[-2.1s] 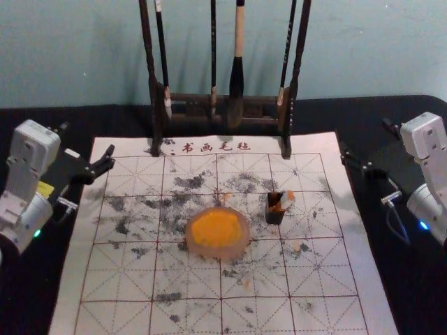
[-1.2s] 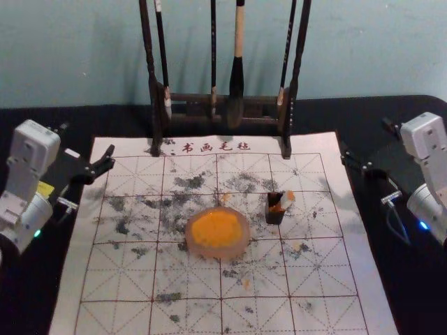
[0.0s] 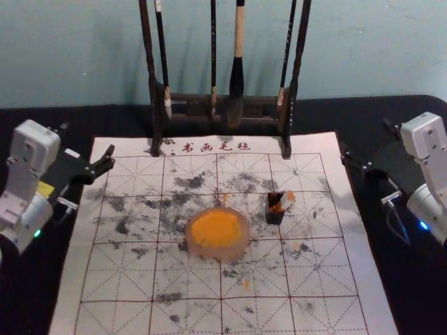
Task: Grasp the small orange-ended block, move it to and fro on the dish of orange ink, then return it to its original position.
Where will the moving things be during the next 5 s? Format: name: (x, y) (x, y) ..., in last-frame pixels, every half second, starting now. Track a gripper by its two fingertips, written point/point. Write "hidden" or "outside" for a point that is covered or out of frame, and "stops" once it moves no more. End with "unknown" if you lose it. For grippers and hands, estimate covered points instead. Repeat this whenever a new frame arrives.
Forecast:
small orange-ended block: (282, 204) (282, 204) (282, 204) (282, 204) (282, 204) (282, 204) (282, 204) (282, 205) (281, 205) (281, 202) (278, 191)
robot's right gripper: (343, 142)/(384, 120) (329, 177)/(367, 153) (289, 218)/(322, 191) (263, 202)/(299, 184) (262, 195)/(299, 181) (263, 196)/(299, 182) (265, 195)/(297, 183) (273, 192)/(289, 186) (280, 190)/(285, 188) (279, 189)/(284, 187) (286, 176)/(291, 173)

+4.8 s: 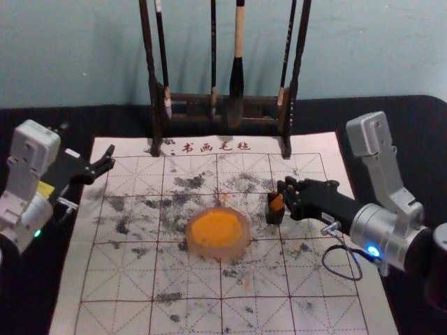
small orange-ended block: (281, 198) (272, 181) (262, 163) (236, 179) (228, 199) (223, 209) (219, 211) (220, 210) (223, 210) (230, 211) (230, 218)
robot's right gripper: (281, 181)/(286, 179) (293, 161)/(298, 158) (270, 142)/(274, 138) (229, 163)/(232, 158) (220, 186)/(222, 181) (214, 196)/(217, 190) (209, 198)/(211, 192) (210, 196)/(213, 190) (215, 196)/(217, 190) (221, 197)/(223, 191) (222, 203)/(224, 197)

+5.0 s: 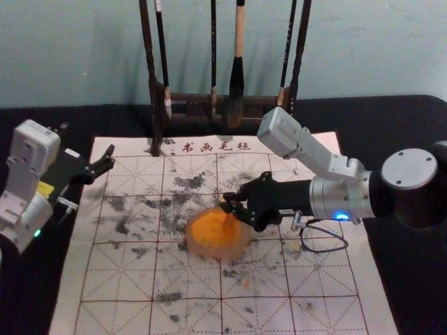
small orange-ended block: (230, 218) (228, 226) (218, 228) (211, 228) (211, 221) (214, 214) (221, 213) (224, 219) (227, 225) (221, 224) (213, 222)
robot's right gripper: (222, 203)/(224, 197) (219, 212)/(221, 206) (210, 215)/(211, 209) (200, 214)/(202, 208) (199, 207)/(201, 201) (204, 199)/(207, 193) (215, 195)/(218, 189) (220, 200)/(223, 194) (220, 211)/(222, 205) (212, 216)/(214, 210) (200, 212)/(203, 206)

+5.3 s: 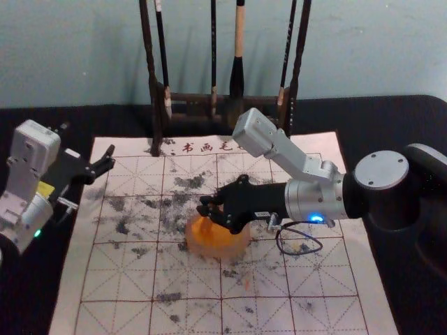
small orange-ended block: (208, 221) (213, 214) (219, 209) (226, 212) (229, 217) (230, 223) (222, 228) (213, 228) (209, 219) (212, 213) (216, 210)
robot's right gripper: (199, 206)/(201, 200) (202, 198)/(205, 192) (211, 194)/(214, 189) (218, 197)/(220, 192) (222, 200)/(225, 194) (222, 208)/(225, 202) (214, 213)/(216, 207) (204, 212)/(206, 207) (200, 205)/(202, 199) (204, 197)/(206, 192) (210, 195)/(212, 190)

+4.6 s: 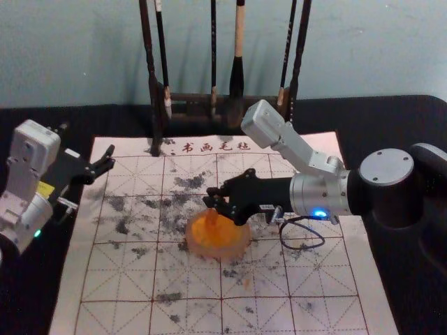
small orange-ended block: (213, 212) (217, 210) (223, 199) (236, 179) (271, 167) (287, 186) (285, 190) (285, 192) (284, 194) stops
robot's right gripper: (205, 197)/(207, 192) (211, 195)/(213, 189) (212, 191)/(215, 186) (228, 158)/(231, 153) (271, 148)/(275, 144) (285, 167)/(289, 163) (280, 170)/(284, 167) (281, 172)/(285, 168) (282, 176)/(286, 172) stops

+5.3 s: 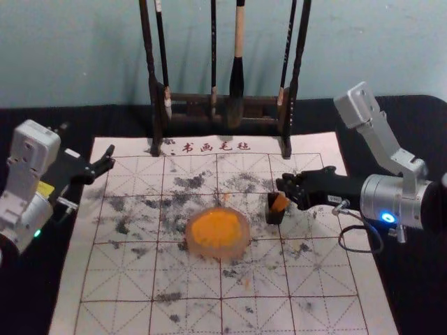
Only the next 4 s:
small orange-ended block: (283, 199) (281, 200) (279, 201) (277, 206) stops
robot's right gripper: (279, 180)/(283, 177) (276, 185)/(280, 181) (274, 186)/(278, 182) (272, 186)/(278, 181) (264, 191)/(284, 175) (260, 191)/(290, 168) (296, 156)/(334, 135) (308, 172)/(347, 153) (307, 172)/(346, 152)

